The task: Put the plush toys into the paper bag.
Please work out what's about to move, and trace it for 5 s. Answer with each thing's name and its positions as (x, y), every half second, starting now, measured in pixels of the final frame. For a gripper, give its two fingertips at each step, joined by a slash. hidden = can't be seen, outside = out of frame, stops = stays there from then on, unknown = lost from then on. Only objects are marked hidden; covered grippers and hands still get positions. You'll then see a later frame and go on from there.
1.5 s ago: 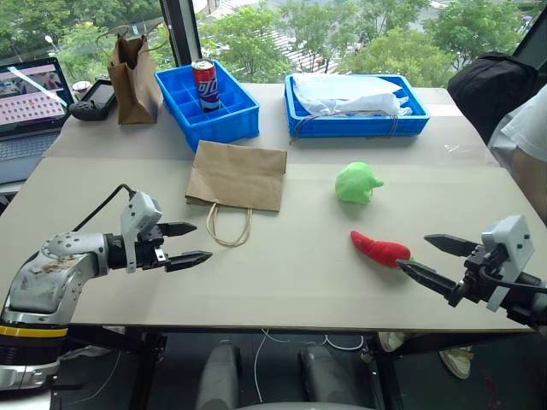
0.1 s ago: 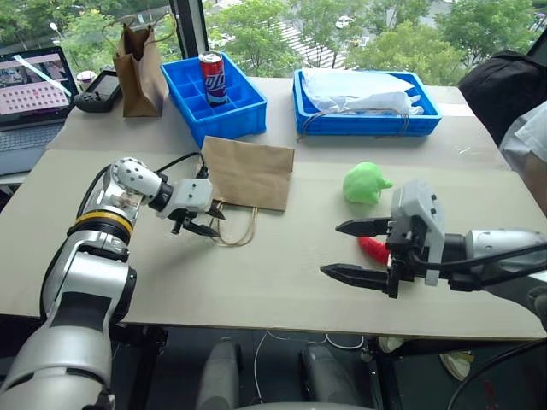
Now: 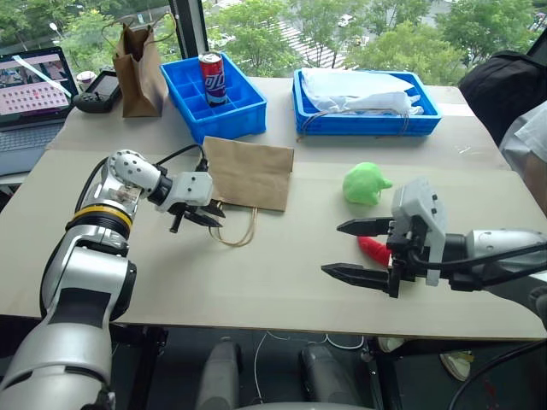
brown paper bag: (241, 176) (241, 176) (241, 176) (245, 175) (268, 193) (288, 205) (287, 214) (289, 203) (290, 189) stops
left gripper: (223, 226)/(226, 217) (221, 230)/(226, 219) (220, 233)/(226, 222) (232, 225)/(234, 220) (274, 211)/(274, 208) (313, 201)/(311, 198) (320, 184)/(319, 182) (318, 107)/(317, 105) (326, 82)/(324, 79) (321, 105)/(319, 102) (321, 120)/(319, 117)
right gripper: (320, 267)/(336, 229) (320, 265)/(336, 227) (319, 263)/(335, 226) (317, 262)/(333, 228) (306, 257)/(318, 239) (299, 243)/(303, 241) (289, 231)/(292, 229) (286, 234)/(290, 232) (291, 231)/(298, 226) (316, 214)/(340, 197) (368, 194)/(399, 172)

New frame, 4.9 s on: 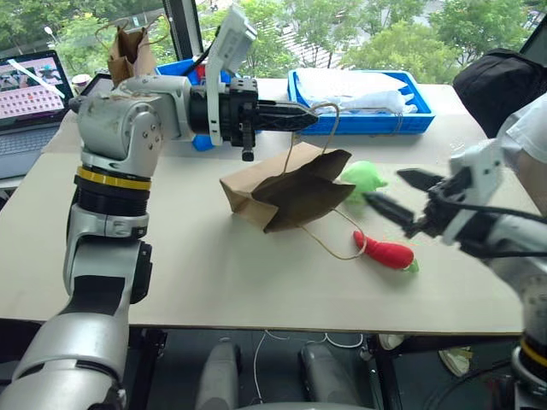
brown paper bag: (288, 187) (292, 190) (295, 192) (299, 192) (300, 198) (295, 193) (294, 184) (296, 189) stops
red chili pepper plush: (384, 251) (401, 217) (417, 182) (371, 187) (311, 201) (291, 194) (288, 189) (287, 195) (288, 200) (293, 200) (289, 195)
round green plush toy: (357, 183) (357, 183) (357, 183) (357, 183) (357, 183) (357, 183) (357, 182) (355, 181) (360, 175) (412, 153) (382, 181)
left gripper: (320, 120)/(318, 116) (324, 122)/(322, 119) (328, 125)/(326, 121) (336, 123)/(334, 120) (345, 119)/(344, 117) (349, 113)/(347, 110) (345, 114)/(343, 111) (339, 118)/(337, 115) (337, 121)/(335, 119) (341, 120)/(339, 117) (343, 115)/(342, 112)
right gripper: (362, 195)/(396, 172) (389, 189)/(411, 173) (416, 184)/(426, 174) (379, 197)/(384, 190) (320, 206)/(322, 199) (292, 201)/(298, 184) (305, 194)/(316, 171) (334, 190)/(346, 170) (359, 181)/(368, 168) (417, 161)/(418, 146) (385, 174)/(391, 170)

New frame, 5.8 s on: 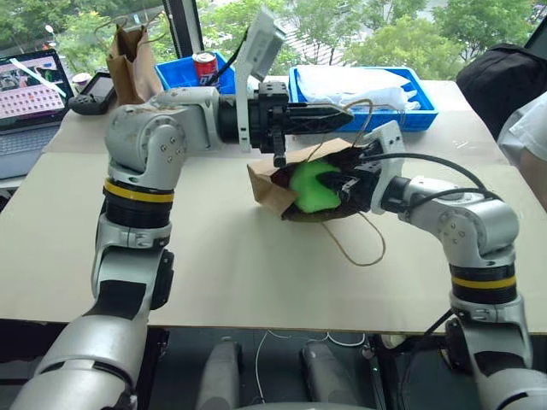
brown paper bag: (309, 180) (314, 184) (318, 190) (315, 192) (334, 201) (326, 194) (321, 195) (321, 198) stops
red chili pepper plush: (291, 178) (296, 186) (299, 192) (297, 193) hidden hidden hidden hidden hidden hidden hidden
round green plush toy: (316, 185) (329, 188) (334, 197) (331, 199) hidden hidden (339, 182) (335, 181) stops
left gripper: (355, 118)/(353, 115) (350, 116)/(349, 113) (347, 118)/(345, 115) (347, 118)/(345, 116) (315, 95)/(313, 93) (304, 90)/(303, 88) (305, 95)/(303, 91) (307, 107)/(303, 100) (306, 132)/(299, 118) (300, 174)/(291, 150) (295, 217)/(282, 183)
right gripper: (315, 178)/(322, 173) (357, 192)/(362, 188) (394, 213)/(399, 211) (363, 258)/(368, 256) (358, 155)/(362, 152) (347, 135)/(351, 132) (346, 147)/(350, 143) (364, 146)/(368, 142) (366, 154)/(370, 150) (344, 175)/(348, 172) (322, 196)/(327, 193)

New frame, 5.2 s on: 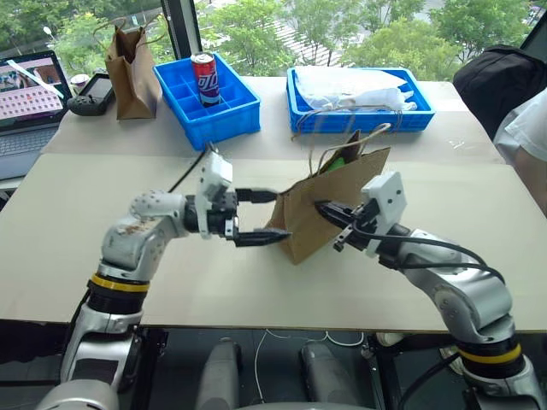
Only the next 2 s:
brown paper bag: (325, 200) (325, 207) (327, 215) (326, 237) (313, 244)
round green plush toy: (335, 180) (340, 191) (346, 204) (348, 231) (337, 238)
left gripper: (292, 234)/(279, 196) (290, 230)/(281, 202) (281, 220)/(275, 206) (270, 220)/(266, 214) (256, 239)/(251, 224)
right gripper: (314, 204)/(318, 202) (339, 223)/(343, 221) (377, 247)/(381, 245) (410, 266)/(414, 264) (410, 260)/(415, 257)

